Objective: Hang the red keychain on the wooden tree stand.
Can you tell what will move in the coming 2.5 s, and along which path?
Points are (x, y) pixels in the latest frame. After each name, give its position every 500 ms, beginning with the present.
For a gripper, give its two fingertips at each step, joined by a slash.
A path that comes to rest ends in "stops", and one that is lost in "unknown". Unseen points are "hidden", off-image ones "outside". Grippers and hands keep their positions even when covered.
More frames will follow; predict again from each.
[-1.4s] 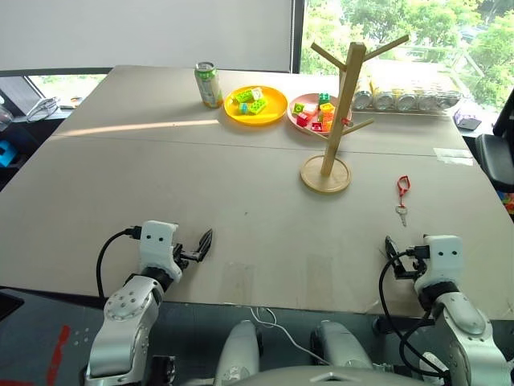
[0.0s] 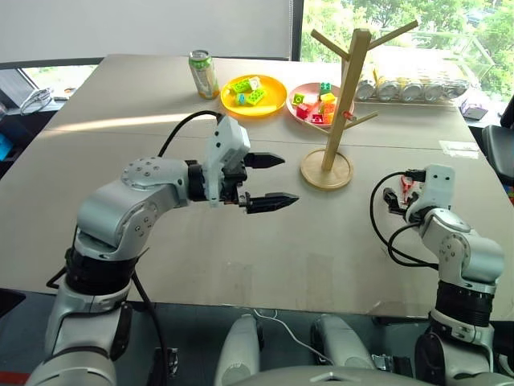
red keychain with key: (406, 199) (404, 196) (401, 192) (380, 167) (368, 149) (365, 135)
left gripper: (299, 198)/(285, 161) (298, 192)/(284, 155) (296, 187)/(281, 151) (280, 177)/(262, 147) (288, 168)/(268, 141) (292, 162)/(271, 133)
right gripper: (387, 190)/(422, 191) (392, 189)/(415, 189) (397, 191)/(405, 190) (385, 171)/(390, 168) (373, 144)/(378, 141) (367, 133)/(373, 129)

